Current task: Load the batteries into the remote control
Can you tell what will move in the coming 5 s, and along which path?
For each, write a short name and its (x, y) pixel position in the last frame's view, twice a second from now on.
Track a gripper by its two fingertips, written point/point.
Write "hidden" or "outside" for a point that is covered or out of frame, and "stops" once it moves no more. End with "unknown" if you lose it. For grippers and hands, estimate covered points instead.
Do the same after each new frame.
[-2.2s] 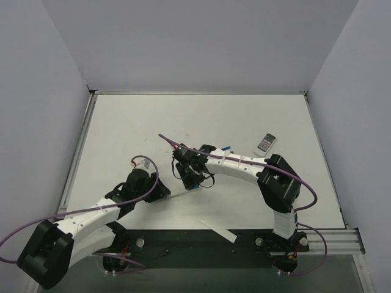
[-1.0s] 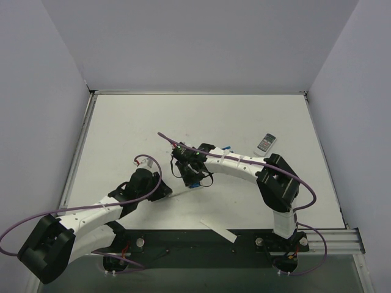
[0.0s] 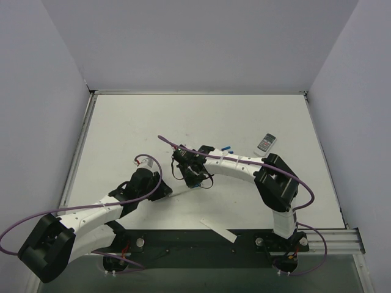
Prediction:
long white remote control: (185, 189) (185, 186) (185, 186) (185, 186) (185, 186) (185, 186) (185, 186) (185, 186) (184, 185) (184, 184) (183, 180)
blue battery: (194, 185) (192, 179) (192, 179) (192, 179) hidden hidden hidden (192, 178) (192, 178) (192, 178) (191, 174)
blue battery: (195, 187) (194, 181) (194, 181) (194, 181) hidden hidden hidden (193, 180) (193, 180) (193, 180) (192, 176)
robot's left gripper: (167, 191)/(171, 190) (166, 191)/(170, 190) (166, 191)/(170, 190) (166, 191)/(170, 190) (166, 191)/(170, 190) (166, 191)/(170, 190) (166, 191)/(169, 190) (165, 191)/(169, 190) (165, 191)/(169, 190) (165, 188)/(169, 187) (160, 185)/(168, 182)
robot's right gripper: (191, 186)/(193, 185) (200, 187)/(202, 187) (193, 177)/(196, 176) (189, 182)/(190, 181) (188, 182)/(190, 181) (193, 175)/(195, 175) (196, 173)/(197, 172) (195, 175)/(196, 174) (195, 176)/(196, 175) (196, 177)/(197, 177) (200, 181)/(208, 176)

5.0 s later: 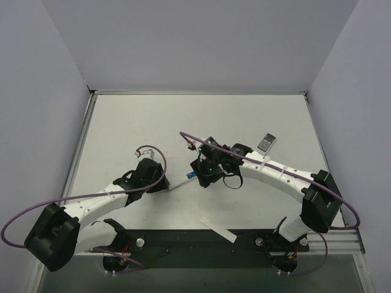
white battery cover: (219, 230) (219, 230) (219, 230) (220, 223) (222, 210) (223, 204) (222, 205) (220, 203) (216, 191) (211, 191) (209, 190)
robot's left gripper: (159, 184)/(168, 182) (133, 170)/(148, 164) (116, 174)/(131, 166) (116, 174)/(131, 167) (116, 174)/(131, 167) (121, 175)/(137, 168) (127, 175)/(143, 169) (142, 178)/(156, 173) (172, 180)/(183, 178) (187, 178)/(196, 178) (194, 178)/(194, 178)
robot's right gripper: (201, 185)/(210, 178) (202, 224)/(210, 210) (204, 222)/(208, 214) (211, 205)/(212, 203) (207, 192)/(214, 185) (211, 200)/(222, 190) (213, 202)/(219, 196) (214, 199)/(218, 195) (207, 186)/(210, 181) (200, 186)/(204, 182) (200, 186)/(204, 182)

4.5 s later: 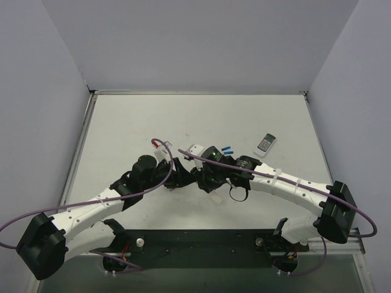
long white remote control: (183, 180) (183, 180) (183, 180) (183, 180) (183, 180) (183, 180) (183, 180) (183, 180) (183, 180) (186, 186) (193, 197)
white battery cover: (211, 191) (209, 190) (205, 183) (197, 191) (198, 193) (198, 194) (203, 183) (226, 174) (242, 171) stops
robot's left gripper: (188, 178)/(196, 178) (194, 178)/(194, 178) (194, 173)/(194, 173) (192, 186)/(192, 186) (193, 190)/(193, 190) (193, 190)/(193, 190) (186, 166)/(188, 190) (178, 160)/(190, 173) (188, 167)/(198, 178) (199, 179)/(202, 185) (206, 195)/(206, 209)
robot's right gripper: (200, 186)/(204, 182) (200, 186)/(204, 182) (200, 185)/(210, 170) (206, 197)/(205, 179) (204, 206)/(196, 190) (202, 205)/(198, 200) (199, 192)/(199, 187) (214, 169)/(218, 165) (237, 162)/(243, 159) stops

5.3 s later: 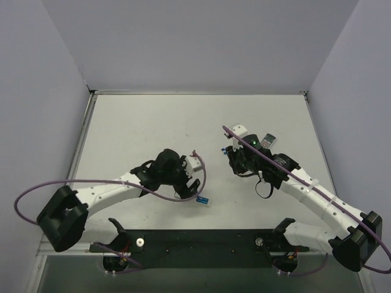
white battery cover: (242, 172) (204, 187) (196, 196) stops
robot's left gripper: (189, 178)/(197, 193) (141, 180)/(156, 176) (133, 188)/(148, 180) (133, 188)/(147, 180) (133, 189)/(147, 181) (133, 189)/(147, 181) (133, 189)/(147, 181) (133, 189)/(147, 181) (141, 190)/(156, 184) (154, 193)/(168, 189) (168, 186)/(182, 186)
robot's right gripper: (230, 164)/(236, 160) (204, 190)/(207, 184) (193, 200)/(195, 194) (190, 199)/(192, 194) (189, 199)/(191, 193) (189, 199)/(191, 193) (189, 198)/(192, 192) (189, 198)/(192, 192) (190, 198)/(193, 190) (198, 194)/(203, 188) (210, 200)/(216, 196)

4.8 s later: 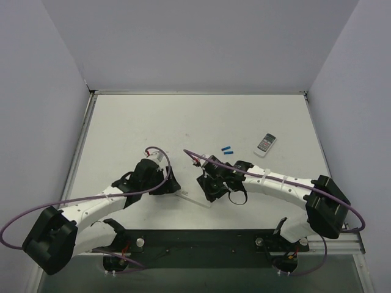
robot's left gripper: (166, 188)/(180, 186) (173, 188)/(184, 189) (176, 188)/(183, 189) (176, 188)/(184, 189) (178, 188)/(183, 188) (175, 186)/(179, 186) (165, 184)/(177, 182) (172, 189)/(181, 188) (178, 185)/(179, 185) (170, 183)/(173, 182) (127, 164)/(143, 157)
robot's right gripper: (208, 198)/(214, 193) (212, 201)/(217, 198) (212, 205)/(213, 203) (210, 207)/(212, 206) (211, 207)/(212, 206) (213, 197)/(214, 196) (214, 194)/(215, 193) (212, 199)/(214, 198) (213, 203)/(214, 202) (214, 192)/(216, 191) (227, 164)/(246, 160)

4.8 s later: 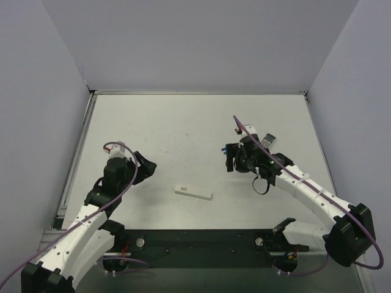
long white remote control: (194, 192) (194, 192) (194, 192) (194, 192) (194, 192) (195, 192) (210, 186) (261, 177) (275, 183) (278, 184) (278, 184)
white battery cover: (194, 192) (194, 192) (194, 192) (194, 192) (194, 192) (195, 191) (210, 185) (261, 176) (275, 182) (278, 184) (278, 184)
small remote with grey keypad: (265, 145) (265, 145) (265, 145) (265, 145) (265, 145) (265, 145) (265, 145) (265, 145) (265, 145) (265, 145) (252, 145)
robot's left gripper: (142, 171)/(155, 164) (92, 166)/(110, 159) (81, 175)/(102, 166) (81, 176)/(102, 167) (79, 177)/(100, 167) (78, 179)/(99, 168) (77, 180)/(98, 169) (77, 181)/(97, 169) (77, 181)/(98, 169) (77, 181)/(98, 169) (82, 178)/(103, 168)
robot's right gripper: (226, 164)/(242, 162) (229, 163)/(250, 158) (231, 159)/(254, 154) (200, 188)/(217, 174) (187, 192)/(202, 177) (190, 196)/(201, 184) (202, 186)/(207, 183) (262, 175)/(267, 178) (271, 175)/(287, 188) (259, 142)/(278, 153) (260, 147)/(269, 152)

